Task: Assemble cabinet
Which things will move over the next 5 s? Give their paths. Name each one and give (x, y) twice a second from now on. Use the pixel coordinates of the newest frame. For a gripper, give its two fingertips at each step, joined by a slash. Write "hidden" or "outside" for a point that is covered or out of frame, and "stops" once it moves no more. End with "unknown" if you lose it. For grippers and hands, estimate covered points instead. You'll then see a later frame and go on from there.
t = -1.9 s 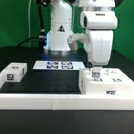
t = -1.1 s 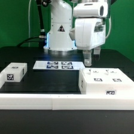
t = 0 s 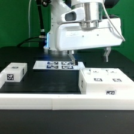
white cabinet body with doors: (106, 82) (106, 82) (106, 82) (106, 82) (106, 82) (106, 82) (106, 82) (106, 82) (106, 82) (104, 81) (104, 79)
gripper: (77, 65)/(102, 62) (89, 66)/(115, 66) (89, 67)/(114, 68) (89, 70)/(115, 69) (89, 70)/(114, 70) (85, 75)/(110, 74) (81, 78)/(107, 77) (83, 81)/(109, 81) (88, 82)/(104, 81) (95, 81)/(97, 81) (96, 78)/(97, 78)

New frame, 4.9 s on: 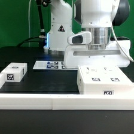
white cabinet body with doors: (104, 81) (105, 72) (105, 72) (106, 70) (107, 71) (109, 72) stops
gripper: (96, 81)/(96, 81) (99, 59)/(99, 59) (99, 58)/(99, 58) (101, 52)/(101, 52) (102, 51)/(102, 51) (104, 43)/(104, 43) (104, 43)/(104, 43) (102, 43)/(107, 43) (91, 44)/(117, 42) (81, 47)/(107, 47) (78, 49)/(104, 48)

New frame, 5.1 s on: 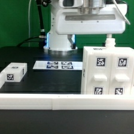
white rectangular cabinet top: (14, 72) (14, 72) (14, 72) (14, 72) (14, 72) (14, 72) (14, 72) (15, 72) (28, 56) (37, 50) (50, 36)
gripper: (75, 49)/(101, 49) (47, 54)/(71, 56) (31, 55)/(55, 56) (7, 59)/(32, 60) (0, 62)/(25, 63) (1, 69)/(25, 70) (6, 70)/(23, 71) (6, 70)/(22, 71) (19, 53)/(37, 53) (30, 48)/(47, 48) (43, 35)/(61, 34)

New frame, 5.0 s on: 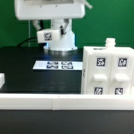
white rectangular cabinet top: (50, 36) (66, 28) (72, 25) (86, 25) (99, 27) (103, 32) (110, 35) (114, 37) (114, 38) (113, 39) (110, 39)
gripper: (43, 35)/(61, 34) (58, 27)/(77, 27) (64, 24)/(84, 24) (79, 24)/(101, 24) (84, 25)/(106, 25) (89, 31)/(112, 31) (96, 32)/(119, 32) (99, 38)/(123, 37) (99, 38)/(123, 37) (99, 38)/(123, 37) (101, 37)/(124, 38)

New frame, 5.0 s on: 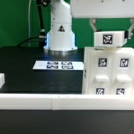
white rectangular cabinet top: (110, 39) (112, 39) (114, 38) (111, 39) stops
gripper: (101, 37)/(124, 38) (106, 37)/(123, 39) (113, 36)/(118, 39) (118, 36)/(117, 40) (119, 24)/(122, 26) (113, 25)/outside (107, 27)/outside (107, 27)/outside (112, 26)/(131, 24) (118, 30)/(117, 27) (115, 39)/(113, 35)

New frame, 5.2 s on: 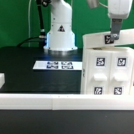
white cabinet body with doors: (108, 72) (108, 72) (108, 72) (110, 72) (109, 72) (112, 72) (110, 72) (109, 73) stops
white rectangular cabinet top: (110, 39) (110, 38) (111, 38) (114, 39) (110, 39) (116, 39) (113, 40) (110, 41) (109, 41) stops
gripper: (114, 39)/(113, 35) (112, 38)/(114, 35) (105, 38)/(121, 37) (103, 38)/(125, 38) (99, 38)/(123, 38) (106, 38)/(120, 37) (109, 37)/(115, 39) (111, 31)/(121, 30) (109, 32)/(130, 32) (110, 30)/outside (110, 29)/outside

